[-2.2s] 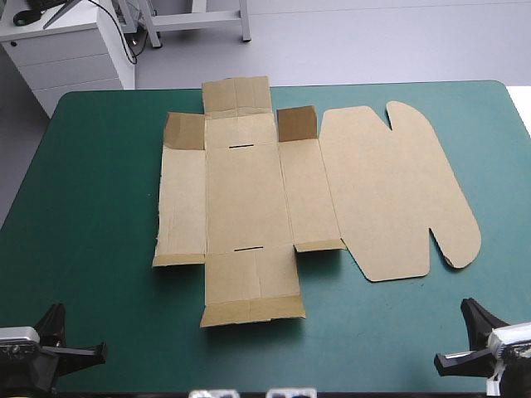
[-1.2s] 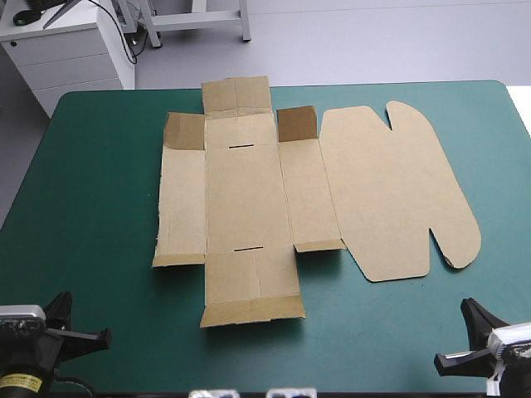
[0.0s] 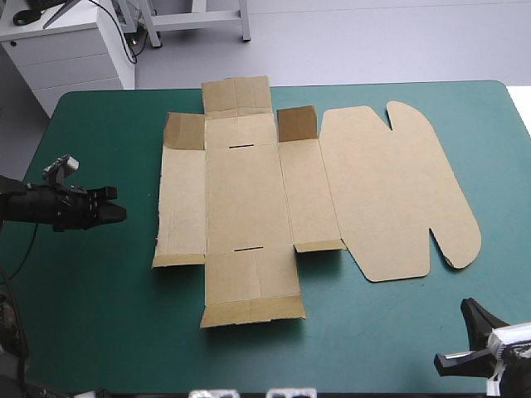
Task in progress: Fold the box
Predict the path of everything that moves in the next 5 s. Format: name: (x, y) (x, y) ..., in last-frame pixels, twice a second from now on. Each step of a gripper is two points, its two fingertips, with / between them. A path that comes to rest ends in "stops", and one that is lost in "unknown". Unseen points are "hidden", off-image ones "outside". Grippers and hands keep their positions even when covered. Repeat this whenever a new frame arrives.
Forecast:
brown cardboard box: (305, 197) (305, 197) (305, 197) (305, 197) (306, 197) (307, 197) (307, 203) (293, 195) (277, 228) (260, 255) (254, 246)
left gripper: (119, 217)/(126, 213) (128, 223)/(135, 219) (146, 229)/(155, 223) (159, 224)/(167, 219) (170, 217)/(176, 213) (181, 211)/(185, 208) (185, 216)/(189, 214) (168, 188)/(172, 186) (178, 183)/(178, 184) (195, 180)/(192, 185) (215, 160)/(214, 166)

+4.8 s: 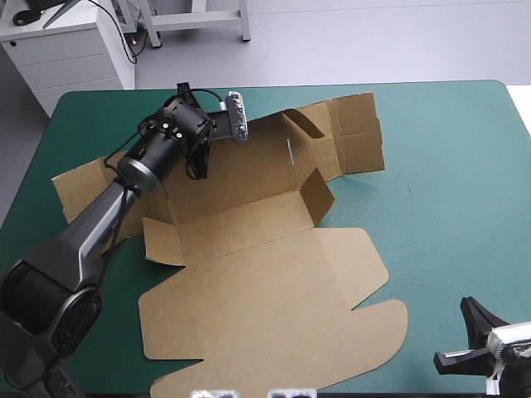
brown cardboard box: (246, 247) (266, 245) (268, 243) (269, 242) (270, 240) (270, 240) (270, 240) (269, 241) (264, 243) (260, 244) (259, 244)
left gripper: (204, 170)/(202, 176) (234, 143)/(234, 149) (235, 141)/(235, 147) stops
right gripper: (465, 298)/(436, 362) (465, 298)/(436, 362) (458, 269)/(430, 324) (451, 239)/(423, 285) (444, 210)/(416, 247) (416, 116)/(388, 138) (392, 96)/(364, 107) (382, 122)/(356, 125) (378, 159)/(357, 150) (352, 161)/(340, 152) (347, 176)/(337, 172)

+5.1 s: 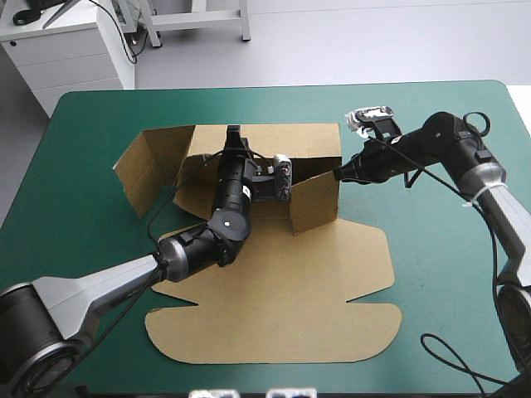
right gripper: (347, 178)/(336, 175) (351, 194)/(334, 193) (355, 202)/(333, 203) (356, 200)/(332, 201) (364, 177)/(340, 180) (380, 125)/(360, 131) (371, 136)/(354, 135) (368, 161)/(353, 155) (366, 182)/(353, 183) (359, 193)/(351, 201) (359, 206)/(341, 200)

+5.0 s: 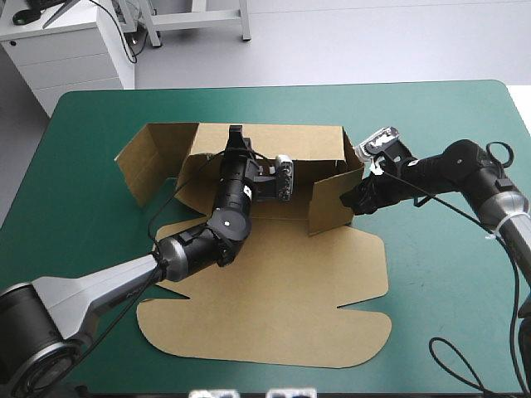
brown cardboard box: (256, 243) (256, 243) (255, 244) (252, 246) (244, 261) (254, 258) (265, 249) (270, 236) (278, 235) stops
left gripper: (236, 137)/(236, 143) (236, 137)/(236, 143) (236, 137)/(236, 143) (235, 136)/(235, 142) (240, 136)/(240, 144) (254, 134)/(252, 161) (263, 138)/(261, 176) (265, 151)/(264, 193) (229, 143)/(259, 183) (124, 137)/(194, 212) (84, 176)/(119, 220)
right gripper: (359, 206)/(341, 200) (357, 207)/(336, 200) (333, 213)/(314, 206) (330, 206)/(313, 204) (328, 207)/(315, 208) (328, 202)/(316, 203) (329, 192)/(319, 192) (331, 175)/(322, 175) (337, 173)/(327, 173) stops

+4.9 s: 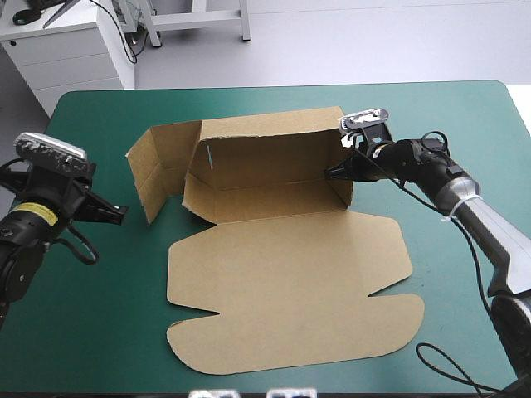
brown cardboard box: (278, 238) (280, 240) (288, 251) (295, 267) (297, 265) (294, 256) (293, 255) (293, 255) (303, 254) (304, 245) (297, 232)
left gripper: (90, 166)/(125, 215) (71, 202)/(103, 231) (73, 198)/(101, 219) (74, 191)/(101, 212) (76, 190)/(102, 209) (76, 190)/(102, 209) (76, 190)/(102, 209) (76, 189)/(102, 209) (74, 189)/(102, 209) (84, 190)/(108, 207) (101, 191)/(120, 204)
right gripper: (336, 174)/(326, 174) (338, 174)/(328, 174) (348, 177)/(337, 176) (360, 180)/(347, 177) (359, 178)/(348, 177) (356, 176)/(345, 175) (373, 174)/(344, 180) (370, 189)/(349, 191) (367, 184)/(354, 185) (367, 171)/(358, 172) (370, 161)/(361, 162)

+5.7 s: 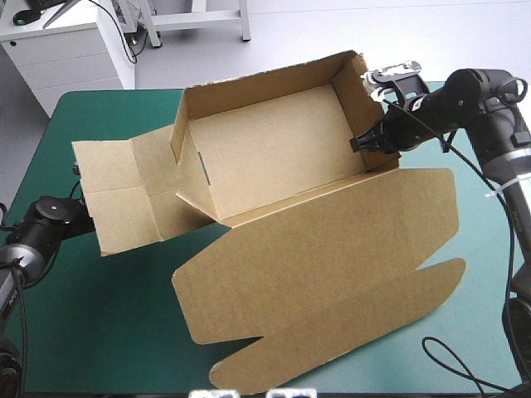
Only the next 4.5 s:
brown cardboard box: (288, 214) (291, 214) (294, 214) (301, 222) (304, 222) (297, 218) (299, 212) (295, 211) (296, 208) (298, 204)
left gripper: (124, 192)/(135, 199) (150, 182)/(160, 183) (176, 172)/(185, 166) (176, 159)/(186, 150) (187, 159)/(198, 152) (189, 166)/(197, 161) (203, 173)/(216, 166) (201, 178)/(219, 171) (196, 177)/(213, 171) (187, 176)/(202, 172)
right gripper: (375, 147)/(365, 148) (369, 147)/(359, 148) (364, 147)/(354, 148) (357, 153)/(347, 154) (353, 153)/(344, 154) (351, 150)/(341, 151) (346, 140)/(336, 141) (340, 140)/(330, 141) (340, 140)/(330, 141) (344, 137)/(334, 138)

